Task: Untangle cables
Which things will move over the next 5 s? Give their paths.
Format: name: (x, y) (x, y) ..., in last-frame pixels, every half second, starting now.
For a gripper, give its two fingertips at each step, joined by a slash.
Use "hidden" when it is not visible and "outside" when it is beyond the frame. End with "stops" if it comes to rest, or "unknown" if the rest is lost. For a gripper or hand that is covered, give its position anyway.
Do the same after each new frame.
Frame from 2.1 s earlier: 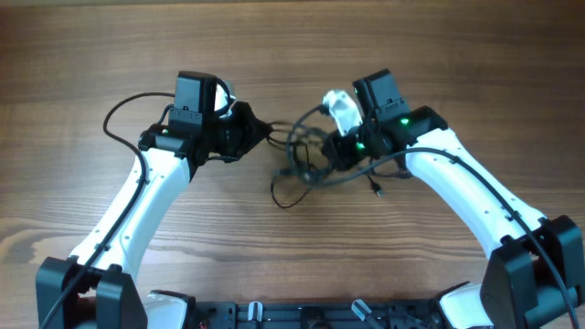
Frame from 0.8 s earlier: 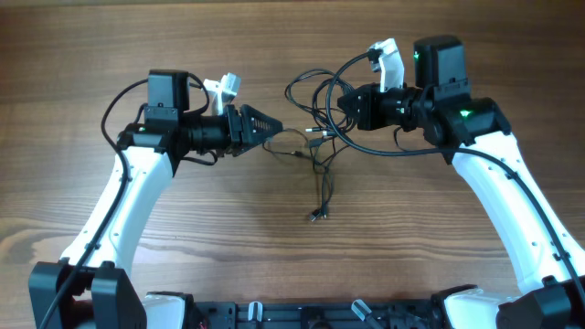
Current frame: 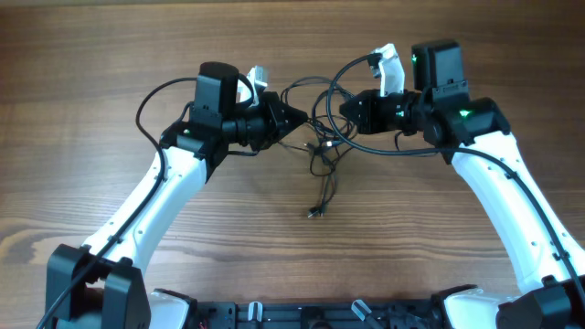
thick black cable: (322, 123) (322, 152) (323, 136) (325, 123) (325, 123) (324, 126) (322, 131) (317, 133) (300, 123) (301, 127) (302, 128)
thin black cable: (323, 146) (315, 154) (320, 145) (325, 138) (325, 139) (317, 138) (306, 136) (298, 138) (301, 152) stops
robot's left gripper: (304, 117)/(304, 117) (237, 114)/(237, 114) (245, 138)/(256, 125) (292, 136)/(305, 129) (295, 126)/(305, 118) (296, 128)/(305, 115) (288, 128)/(288, 128) (150, 111)/(153, 103) (273, 131)/(284, 126) (241, 113)/(251, 103) (283, 114)/(289, 103)
robot's right gripper: (343, 109)/(343, 109) (340, 143)/(341, 143) (330, 117)/(330, 117) (330, 109)/(331, 109) (330, 109)/(331, 109) (330, 109)/(331, 109) (332, 113)/(332, 113) (348, 123)/(348, 123) (317, 95)/(317, 95) (328, 99)/(328, 99) (327, 100)/(327, 100)

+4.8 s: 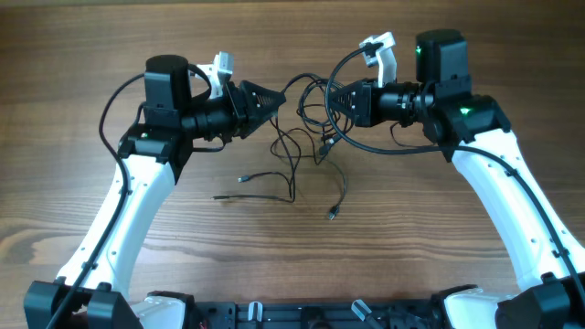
thick black cable: (302, 128) (303, 128) (306, 128) (300, 158) (309, 144) (309, 146) (316, 146) (323, 153) (320, 157) (314, 156) (307, 155)
thin black cable: (302, 152) (303, 152) (306, 149) (302, 158) (314, 144) (316, 144) (324, 142) (330, 145) (323, 146) (309, 142) (296, 138)
robot's left gripper: (274, 109)/(283, 99) (299, 121)/(308, 112) (298, 115)/(299, 115) (227, 96)/(227, 96) (289, 135)/(299, 126) (306, 121)/(309, 119) (303, 131)/(303, 130) (252, 113)/(252, 113) (186, 107)/(186, 94) (296, 121)/(312, 117) (272, 104)/(272, 104)
robot's right gripper: (328, 99)/(328, 99) (326, 100)/(327, 100) (327, 101)/(327, 101) (325, 143)/(325, 143) (332, 117)/(332, 117) (331, 118)/(331, 118) (349, 126)/(349, 126) (366, 123)/(366, 123) (352, 127)/(352, 127) (343, 127)/(343, 127) (352, 131)/(352, 130)

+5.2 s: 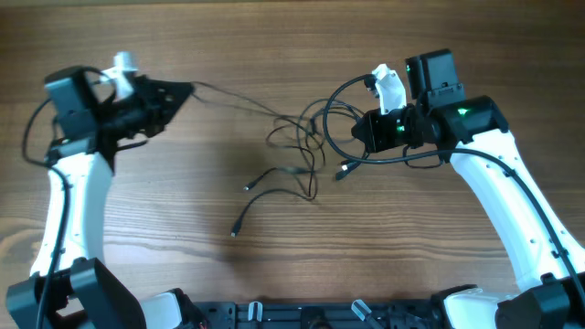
thick black cable: (304, 154) (324, 159) (324, 159) (323, 160) (319, 160) (316, 159) (312, 159) (308, 157) (303, 155) (283, 142) (261, 131)
thin black cable: (291, 136) (321, 147) (321, 147) (321, 145) (316, 145) (310, 144) (305, 144) (299, 147) (292, 151) (272, 147) (253, 146)
robot's left gripper: (187, 88)/(188, 87) (271, 121)/(279, 112) (308, 137)/(320, 124) (234, 94)/(234, 94) (191, 103)/(190, 94) (312, 134)/(323, 129) (251, 112)/(251, 112) (131, 115)/(137, 97) (284, 117)/(302, 121) (240, 105)/(240, 105) (256, 90)/(256, 90)
robot's right gripper: (356, 132)/(356, 132) (360, 131)/(361, 131) (360, 132)/(360, 131) (367, 135)/(368, 135) (367, 135)/(368, 135) (356, 127)/(357, 127) (356, 127)/(356, 127) (350, 129)/(350, 129) (322, 126)/(323, 126) (353, 126)/(362, 126) (304, 130)/(319, 114)

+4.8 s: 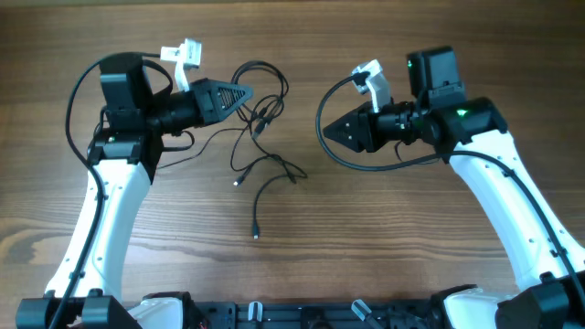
thick black cable: (260, 128) (263, 134) (292, 109) (307, 98) (296, 117) (290, 129) (284, 141) (281, 155) (301, 135) (296, 121) (283, 146)
thin black cable: (249, 143) (260, 151) (293, 118) (313, 102) (306, 119) (298, 134) (290, 148) (286, 165) (315, 129) (311, 107) (289, 142)
robot's left gripper: (250, 91)/(250, 91) (259, 105)/(259, 105) (272, 110)/(272, 110) (249, 138)/(250, 138) (239, 141)/(245, 139) (238, 145)/(245, 142) (255, 121)/(270, 118) (277, 92)/(292, 92) (276, 159)/(290, 153) (283, 132)/(293, 127) (262, 133)/(282, 126)
robot's right gripper: (324, 132)/(335, 126) (295, 103)/(311, 82) (319, 104)/(320, 104) (366, 64)/(374, 62) (320, 135)/(336, 134) (289, 132)/(290, 132) (290, 106)/(290, 105) (291, 119)/(291, 119) outside (291, 50)/(291, 49) (326, 80)/(326, 79)

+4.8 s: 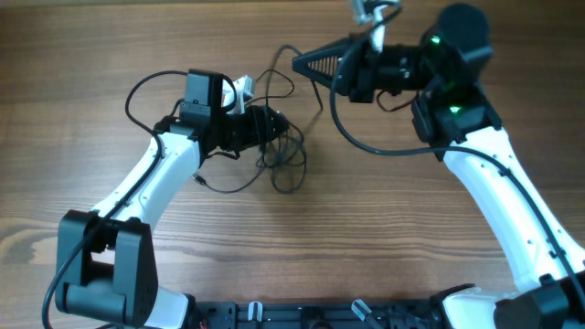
thick black cable: (276, 142) (292, 153) (308, 165) (318, 172) (315, 165) (299, 135) (292, 132) (294, 155) (291, 147) (274, 138) (279, 143)
thin black cable: (282, 137) (299, 149) (316, 161) (326, 168) (321, 155) (302, 120) (295, 117) (299, 141) (305, 126) (338, 112) (373, 137)
robot's left gripper: (268, 132)/(287, 125) (267, 131)/(288, 123) (276, 146)/(292, 137) (272, 144)/(289, 136) (272, 147)/(289, 138) (297, 160)/(318, 157) (256, 136)/(275, 129) (289, 103)/(305, 101) (276, 136)/(299, 130) (212, 134)/(233, 121) (228, 144)/(252, 132)
robot's right gripper: (295, 65)/(295, 64) (339, 63)/(339, 63) (370, 97)/(370, 97) (336, 133)/(349, 129) (329, 146)/(329, 146) (286, 49)/(286, 49) (316, 104)/(316, 104) (328, 117)/(328, 116) (327, 81)/(327, 80) outside (501, 98)/(502, 98)

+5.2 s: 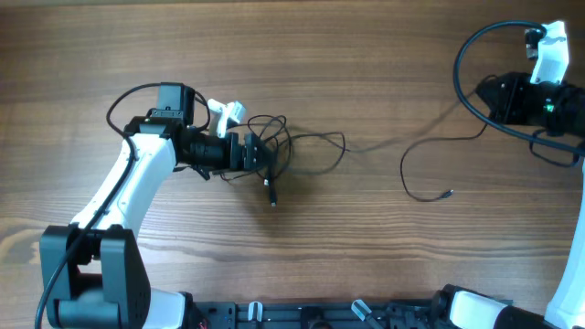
thick black cable: (284, 149) (290, 162) (293, 166) (290, 163) (289, 162) (287, 162) (291, 148) (294, 139) stops
thin black cable: (384, 152) (384, 134) (372, 125) (366, 125) (361, 124) (356, 123) (360, 104) (416, 101) (503, 116) (556, 134) (540, 138)
robot's left gripper: (250, 161)/(274, 159) (252, 112)/(267, 103) (265, 152)/(301, 145) (224, 151)/(255, 135) (225, 156)/(257, 139) (225, 158)/(256, 141) stops
robot's right gripper: (477, 89)/(478, 89) (440, 87)/(440, 86) outside (427, 103)/(445, 112) (369, 140)/(383, 147) (329, 134)/(338, 138) (349, 98)/(350, 98) (408, 40)/(409, 40) (520, 77)/(520, 77) outside (514, 109)/(542, 138)

